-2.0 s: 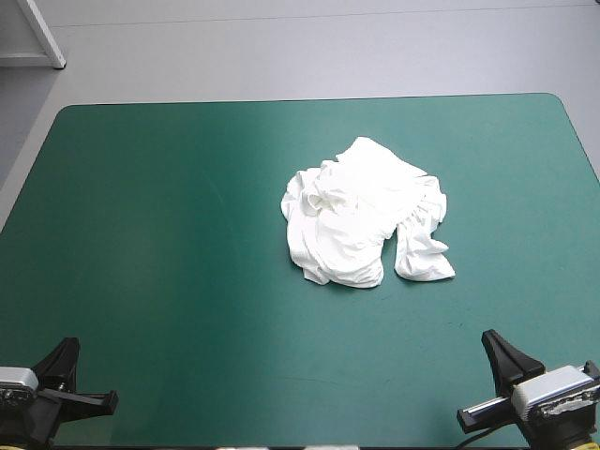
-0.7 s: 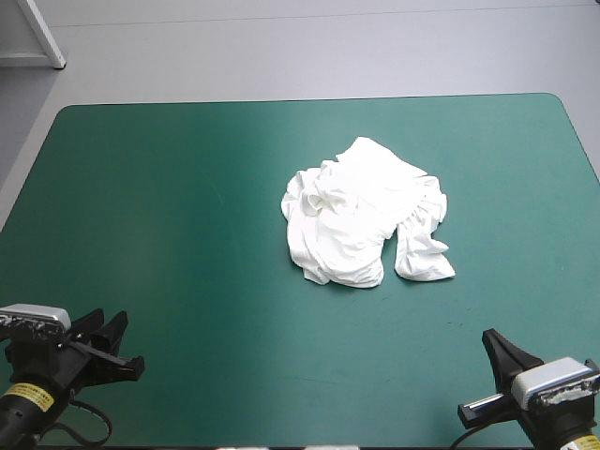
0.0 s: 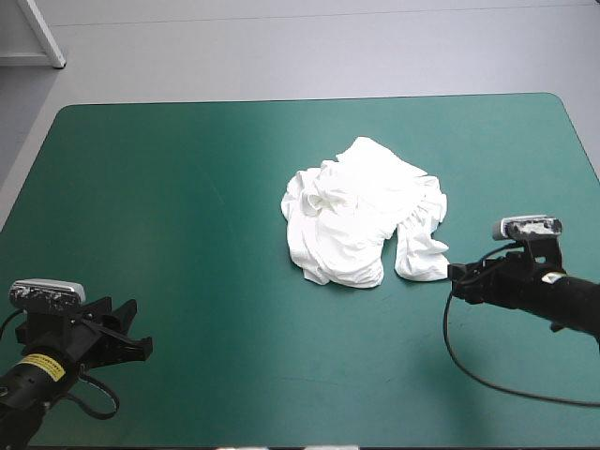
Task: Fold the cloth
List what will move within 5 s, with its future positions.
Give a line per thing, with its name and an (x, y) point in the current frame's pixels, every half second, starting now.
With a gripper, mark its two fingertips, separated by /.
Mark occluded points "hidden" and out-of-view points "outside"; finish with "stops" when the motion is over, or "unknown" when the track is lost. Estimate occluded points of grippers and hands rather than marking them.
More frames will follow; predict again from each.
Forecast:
white T-shirt: (362, 214) (362, 214) (362, 214) (363, 213) (364, 212) (365, 212) (365, 212) (354, 200) (344, 188) (338, 159) (278, 187)
left gripper: (108, 298)/(134, 300) (112, 299)/(137, 302) (114, 299)/(139, 302) (168, 255)/(183, 268) (223, 211)/(228, 234) (259, 197)/(260, 221) (285, 200)/(284, 223) (274, 170)/(277, 184) (264, 139)/(270, 145) (195, 54)/(206, 58) (19, 0)/(26, 5)
right gripper: (459, 286)/(461, 267) (447, 268)/(449, 241) (427, 274)/(432, 254) (444, 261)/(448, 246) (460, 247)/(464, 239) (467, 242)/(470, 236) (467, 242)/(470, 236) (463, 202)/(467, 197) (460, 163)/(464, 157) (509, 68)/(515, 62) outside

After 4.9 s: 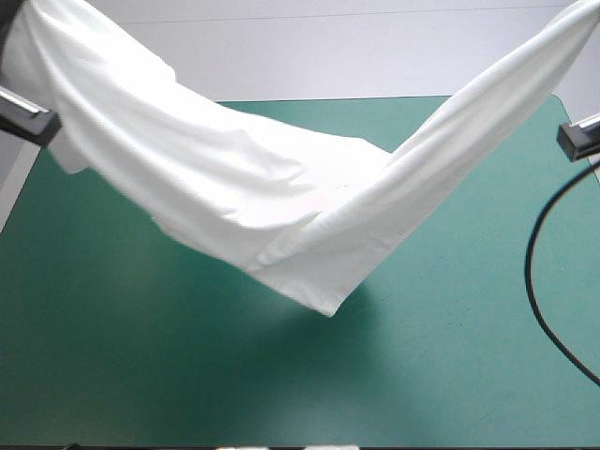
white T-shirt: (281, 169) (269, 254) (311, 237) (307, 227) (312, 229) stops
left gripper: (19, 0)/(26, 5) outside (78, 40)/(87, 45) (180, 99)/(185, 103) (189, 122)/(196, 127) (158, 113)/(174, 116) (144, 165)/(162, 170) (145, 201)/(162, 206) (147, 203)/(164, 209) stops
right gripper: outside outside (549, 75)/(557, 68) (454, 131)/(459, 126) (440, 120)/(444, 112) (443, 115)/(446, 99) (383, 226)/(394, 211) (341, 329)/(364, 321) (340, 351)/(367, 345) (346, 345)/(364, 340) (352, 332)/(360, 329)

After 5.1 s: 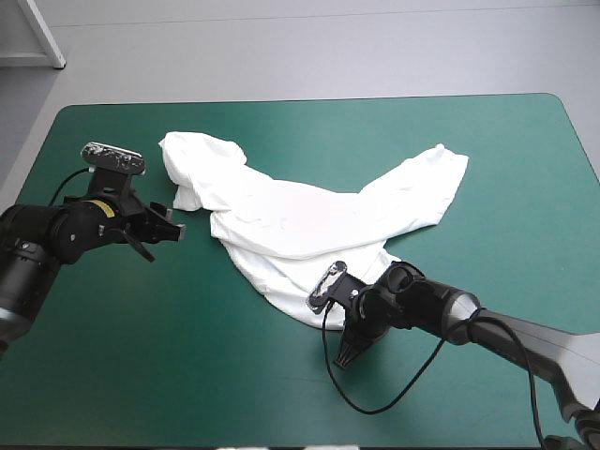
white T-shirt: (314, 228) (316, 228) (316, 228) (316, 228) (315, 227) (308, 196) (275, 174) (287, 200) (302, 241) (304, 256) (301, 258)
left gripper: (150, 202)/(167, 209) (169, 186)/(171, 208) (174, 183)/(175, 202) (190, 192)/(192, 199) (189, 196)/(191, 201) (159, 142)/(162, 146) outside outside (88, 64)/(95, 69) (137, 96)/(142, 101) (186, 148)/(189, 152)
right gripper: (353, 330)/(359, 327) (364, 329)/(370, 326) (365, 329)/(370, 326) (365, 329)/(370, 326) (362, 323)/(368, 320) (378, 209)/(383, 204) (532, 30)/(542, 21) outside (487, 62)/(495, 55) (461, 82)/(467, 77) (430, 125)/(434, 121)

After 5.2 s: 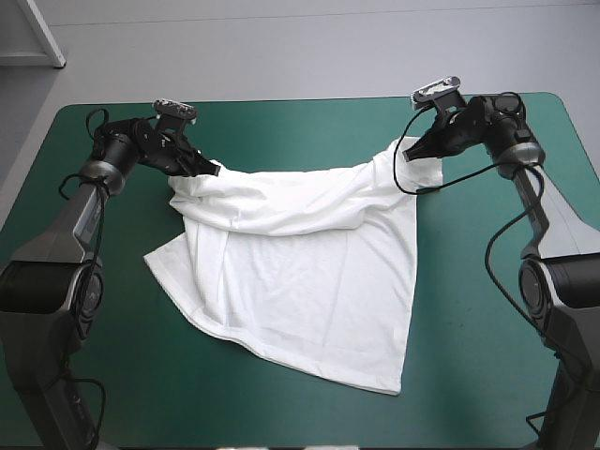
white T-shirt: (300, 260) (300, 260) (299, 259) (299, 259) (299, 259) (299, 259) (298, 259) (298, 259) (298, 259) (298, 253) (298, 199)
left gripper: (197, 167)/(200, 172) (191, 150)/(189, 170) (153, 152)/(163, 168) (147, 228)/(147, 255) (153, 238)/(153, 260) (155, 247)/(154, 262) (150, 254)/(151, 260) (151, 254)/(152, 259) (153, 253)/(154, 259) (155, 246)/(156, 251) (135, 159)/(138, 164)
right gripper: (421, 143)/(425, 139) (429, 138)/(425, 117) (433, 137)/(434, 118) (432, 223)/(429, 201) (432, 255)/(426, 232) (427, 290)/(419, 267) (415, 330)/(406, 309) (386, 370)/(406, 360) (377, 388)/(400, 382) (386, 357)/(392, 353) (422, 196)/(428, 191)

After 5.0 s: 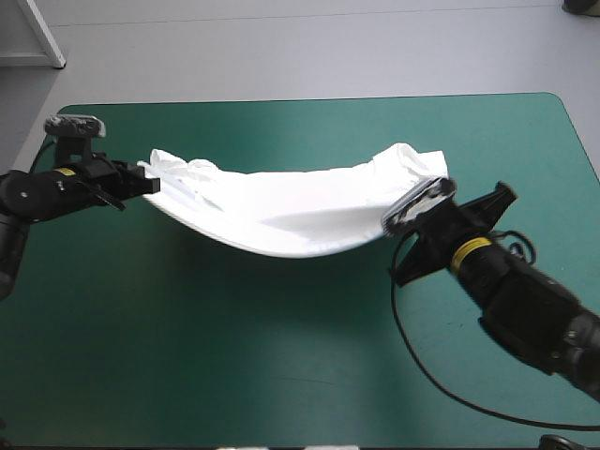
white T-shirt: (298, 202) (308, 163) (314, 142) (298, 159) (291, 196) (295, 103) (298, 129) (302, 168) (307, 209) (311, 249) (312, 267)
left gripper: (139, 167)/(142, 172) (95, 76)/(101, 82) outside outside outside outside (141, 70)/(144, 76) (139, 144)/(143, 149) (138, 237)/(141, 242) (136, 331)/(139, 336) (144, 358)/(139, 380)
right gripper: (417, 205)/(423, 201) (471, 95)/(480, 87) outside outside outside outside (423, 53)/(427, 47) (435, 134)/(439, 129) (450, 238)/(454, 233) (465, 343)/(469, 337) (471, 380)/(470, 361)

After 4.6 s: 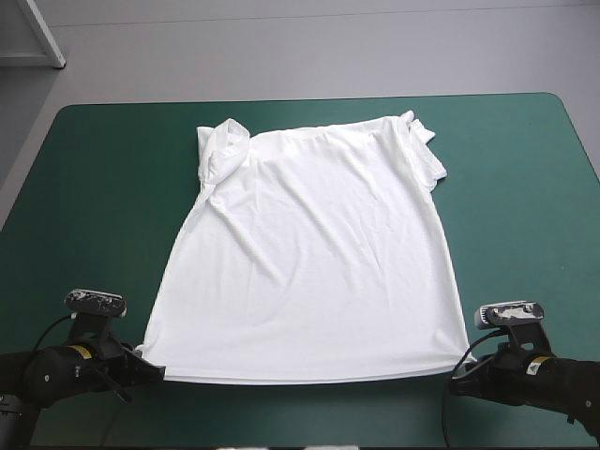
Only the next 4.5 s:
white T-shirt: (312, 258) (312, 269) stops
left gripper: (136, 351)/(139, 355) (147, 359)/(139, 387) (140, 325)/(144, 342) (146, 277)/(154, 292) (165, 228)/(165, 254) (188, 207)/(185, 233) (188, 217)/(187, 227) stops
right gripper: (469, 365)/(472, 359) (471, 384)/(470, 361) (468, 378)/(463, 353) (472, 316)/(467, 296) (474, 287)/(469, 268) (468, 257)/(464, 236) (460, 251)/(459, 229) (445, 225)/(443, 198) (432, 226)/(429, 202) (432, 219)/(432, 214)

